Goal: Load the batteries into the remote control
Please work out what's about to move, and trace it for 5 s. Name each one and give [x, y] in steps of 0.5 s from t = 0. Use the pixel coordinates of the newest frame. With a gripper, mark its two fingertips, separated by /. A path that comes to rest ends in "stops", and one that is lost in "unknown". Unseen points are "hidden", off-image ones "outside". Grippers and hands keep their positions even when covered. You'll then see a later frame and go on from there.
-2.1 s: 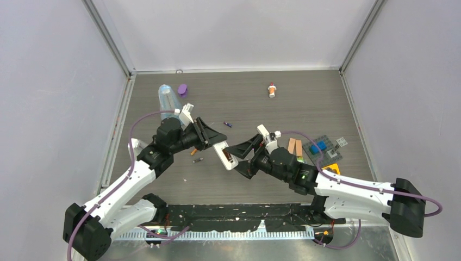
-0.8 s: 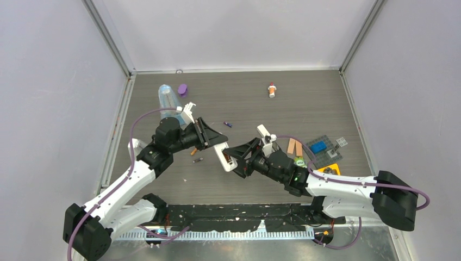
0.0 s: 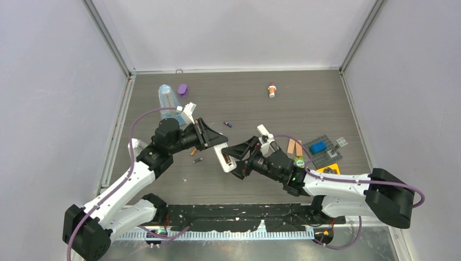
white remote control: [225, 157] [216, 160] [190, 153] [179, 153] [172, 155] [167, 156] [168, 155] [169, 155] stops
orange battery: [194, 151] [194, 151] [194, 151] [194, 151] [194, 151] [195, 152] [200, 156] [207, 160] [210, 163] stops
dark battery: [197, 160] [197, 160] [197, 160] [197, 160] [197, 160] [197, 160] [198, 163] [201, 172] [202, 176] stops
robot's left gripper: [225, 139]/[227, 138] [217, 142]/[220, 142] [189, 136]/[194, 136] [171, 138]/[176, 138] [165, 141]/[170, 140] [161, 140]/[166, 139] [163, 139]/[168, 138] stops
robot's right gripper: [222, 150]/[223, 164] [223, 157]/[229, 168] [214, 155]/[230, 159] [202, 161]/[215, 151] [192, 154]/[205, 144] [193, 148]/[201, 136] [196, 154]/[199, 143] [199, 155]/[202, 145] [209, 157]/[212, 146] [212, 168]/[212, 156] [213, 164]/[213, 160]

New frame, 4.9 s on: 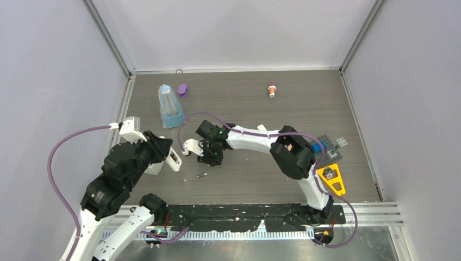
white remote control: [171, 156] [179, 157] [191, 158] [213, 158] [235, 159] [242, 159] stops
orange battery: [210, 164] [217, 156] [225, 152] [234, 154] [243, 157] [245, 158] [245, 160] [246, 160] [246, 160] hidden [248, 162]
robot's left gripper: [166, 140]/[171, 139] [169, 141]/[174, 140] [197, 143]/[200, 144] [226, 144]/[228, 146] [238, 143]/[240, 143] [245, 142]/[246, 141] stops
robot's right gripper: [212, 165]/[212, 160] [215, 162]/[216, 160] [228, 142]/[230, 141] [248, 145]/[249, 144] [248, 159]/[250, 158] [247, 165]/[250, 164] [248, 164]/[250, 163] [247, 164]/[249, 163] [247, 166]/[250, 164] [246, 167]/[251, 164] [247, 162]/[255, 158]

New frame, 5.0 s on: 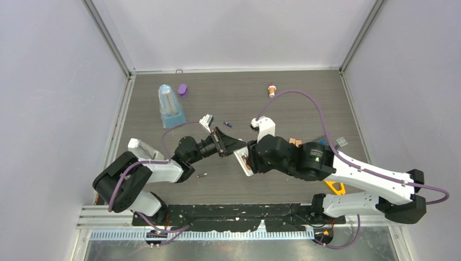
robot's right gripper: [248, 162]/[255, 158] [248, 169]/[253, 166] [245, 169]/[250, 167] [244, 167]/[248, 166] [245, 165]/[247, 165] [241, 165]/[243, 164] [243, 163]/[250, 160] [244, 166]/[247, 164] [244, 165]/[247, 164] [247, 162]/[251, 161] [247, 162]/[253, 160]

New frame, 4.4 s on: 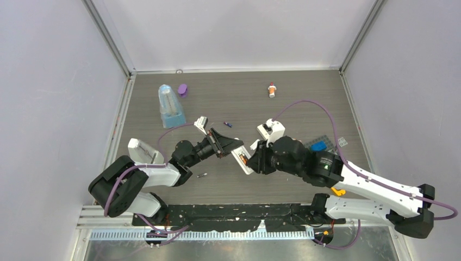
white remote control: [243, 158] [241, 161] [239, 163] [233, 162] [238, 165] stops
orange battery: [245, 159] [243, 163] [241, 165] [236, 165] [242, 167] stops
robot's left gripper: [242, 142]/[242, 141] [242, 143]/[242, 142] [239, 147]/[240, 147] [230, 146]/[232, 146] [234, 152]/[236, 150] [231, 154]/[236, 149] [224, 157]/[235, 147] [209, 161]/[223, 150] [203, 163]/[219, 153] stops
robot's right gripper: [247, 163]/[250, 162] [247, 161]/[253, 160] [244, 163]/[249, 161] [248, 156]/[260, 153] [248, 165]/[262, 162] [253, 162]/[267, 161] [251, 155]/[262, 153] [247, 148]/[252, 145] stops

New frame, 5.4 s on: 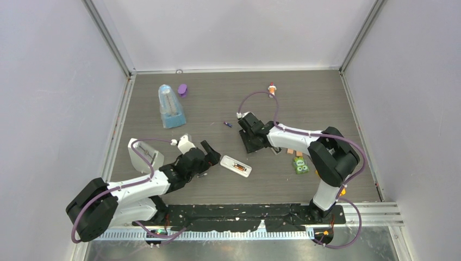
robot's left gripper: [202, 163]/[219, 154] [203, 163]/[219, 154] [203, 163]/[219, 154] [204, 159]/[220, 152] [213, 135]/[225, 133] [235, 123]/[232, 123] [244, 126]/[229, 123] [242, 128]/[231, 125] [240, 127]/[236, 126] [240, 126]/[239, 126] [238, 124]/[237, 123]
robot's right gripper: [249, 150]/[254, 148] [251, 152]/[255, 150] [252, 152]/[254, 151] [252, 149]/[252, 149] [241, 141]/[242, 141] [247, 142]/[247, 141] [250, 138]/[250, 138] [251, 135]/[250, 135] [252, 134]/[251, 133] [253, 133]/[252, 132] [256, 137]/[247, 133]

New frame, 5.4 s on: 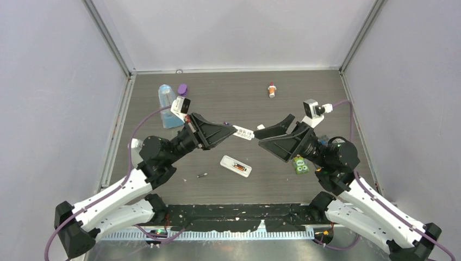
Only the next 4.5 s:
white battery cover: [243, 133] [244, 137] [244, 140] [244, 144] [243, 157] [240, 166] stops
robot's left gripper: [235, 127]/[235, 127] [239, 135]/[239, 135] [239, 137]/[239, 136] [239, 138]/[239, 138] [217, 146]/[227, 143] [208, 164]/[221, 160] [210, 160]/[224, 159] stops
robot's right gripper: [259, 140]/[253, 131] [242, 138]/[246, 136] [247, 141]/[251, 140] [247, 143]/[248, 143] [246, 159]/[247, 159] [242, 166]/[243, 167] [240, 165]/[241, 166] [240, 166]/[241, 167] [239, 166]/[242, 169] [239, 163]/[245, 168]

